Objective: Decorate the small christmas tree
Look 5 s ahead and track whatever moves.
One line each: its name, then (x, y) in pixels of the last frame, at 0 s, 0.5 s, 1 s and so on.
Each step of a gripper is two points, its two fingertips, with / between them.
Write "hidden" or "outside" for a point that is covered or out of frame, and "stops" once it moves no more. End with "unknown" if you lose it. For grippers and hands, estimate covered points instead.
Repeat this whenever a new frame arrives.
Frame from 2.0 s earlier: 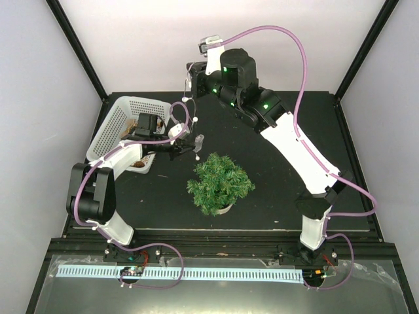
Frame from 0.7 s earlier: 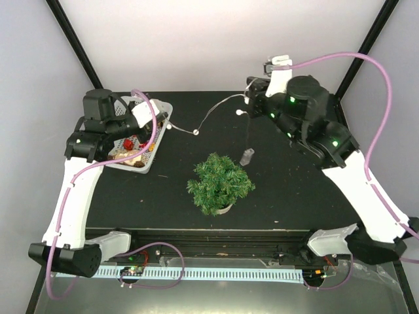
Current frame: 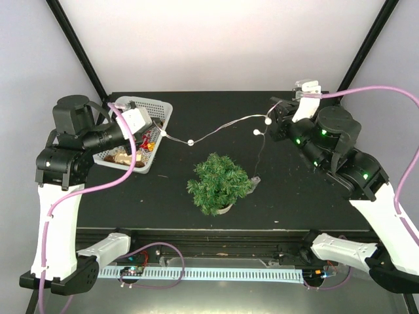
white bulb string lights: (230, 132) (224, 133) (220, 138) (212, 144) (207, 150) (202, 165) (196, 181) (186, 204) (176, 214) (165, 224) (162, 227)
left gripper: (156, 120)/(155, 123) (151, 118)/(150, 121) (146, 115)/(145, 118) (138, 114)/(137, 118) (133, 113)/(132, 116) (125, 125)/(125, 128) (117, 136)/(119, 139) (107, 161)/(109, 163) (98, 177)/(101, 179) (90, 193)/(92, 195) (85, 196)/(87, 198)
right gripper: (271, 99)/(272, 103) (262, 105)/(263, 108) (256, 114)/(257, 117) (250, 125)/(251, 129) (244, 137)/(246, 140) (245, 158)/(247, 161) (247, 178)/(249, 182) (235, 198)/(236, 201) (220, 205)/(222, 208) (206, 213)/(208, 216) (199, 214)/(201, 217)

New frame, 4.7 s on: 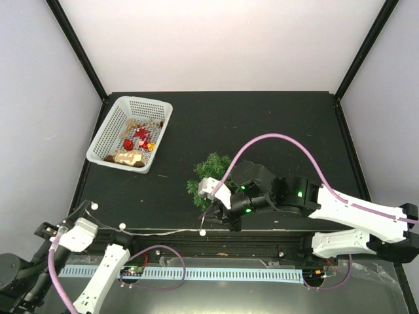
white bulb string lights: (160, 229) (163, 225) (166, 221) (174, 205) (183, 189) (187, 178) (188, 172) (197, 165) (206, 166) (215, 171) (221, 178)
left gripper: (86, 201)/(88, 203) (84, 191)/(86, 193) (81, 181)/(84, 183) (99, 150)/(102, 152) (118, 118)/(121, 121) (139, 96)/(141, 98) (161, 80)/(164, 83) (196, 80)/(199, 82) (223, 98)/(226, 100) (244, 120)/(247, 122) (249, 122)/(252, 123)
right gripper: (200, 217)/(202, 219) (199, 212)/(201, 215) (198, 207)/(200, 210) (205, 190)/(211, 186) (212, 173)/(222, 161) (219, 162)/(230, 147) (226, 155)/(237, 142) (245, 143)/(259, 136) (260, 139)/(274, 134) (286, 137)/(300, 133) (293, 138)/(309, 136)

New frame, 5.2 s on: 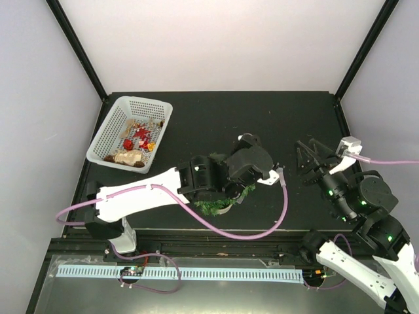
white plastic basket: (130, 134) (130, 134) (130, 134) (130, 134) (130, 134) (130, 134) (130, 134) (130, 134) (130, 134) (132, 139) (139, 155)
red star ornament: (141, 133) (141, 133) (141, 133) (141, 133) (141, 133) (141, 133) hidden (141, 133) (141, 133) (143, 138) (148, 151)
red gift box ornament: (128, 145) (128, 145) (128, 145) (128, 145) (128, 145) (128, 145) hidden (128, 145) (128, 145) hidden (137, 169)
left gripper: (247, 135)/(251, 136) (234, 151)/(238, 152) (209, 154)/(212, 155) (190, 153)/(194, 154) (183, 152)/(186, 153) (174, 155)/(183, 155) (142, 118)/(152, 117) (119, 131)/(129, 124) (121, 139)/(129, 132) (132, 161)/(139, 154) (143, 194)/(151, 189)
right gripper: (297, 141)/(312, 139) (302, 147)/(316, 145) (298, 147)/(311, 145) (295, 148)/(308, 146) (293, 149)/(306, 147) (290, 149)/(304, 147) (266, 150)/(280, 146) (248, 145)/(262, 140) (245, 148)/(255, 144) (244, 150)/(251, 146) (243, 150)/(250, 146)

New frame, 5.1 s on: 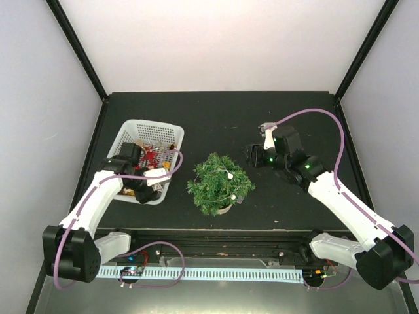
red star ornament: (150, 156) (152, 160) (152, 160) (152, 160) (152, 160) (152, 160) (152, 160) (152, 160) (155, 162) stops
red gift box ornament: (137, 169) hidden (140, 175) stops
left gripper: (145, 201)/(155, 198) (138, 181)/(147, 174) (134, 168)/(141, 161) (137, 171)/(145, 163) (137, 181)/(144, 173) (139, 177)/(146, 171) (139, 165)/(147, 158) (143, 161)/(150, 154) (145, 162)/(154, 156) stops

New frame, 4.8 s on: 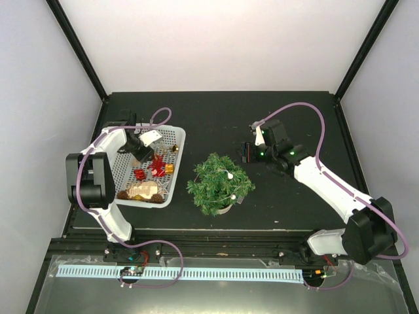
left gripper: (144, 163)/(153, 156) (149, 168)/(156, 161) (150, 167)/(158, 161) (146, 162)/(154, 155) (149, 163)/(157, 157) (151, 168)/(159, 161) stops

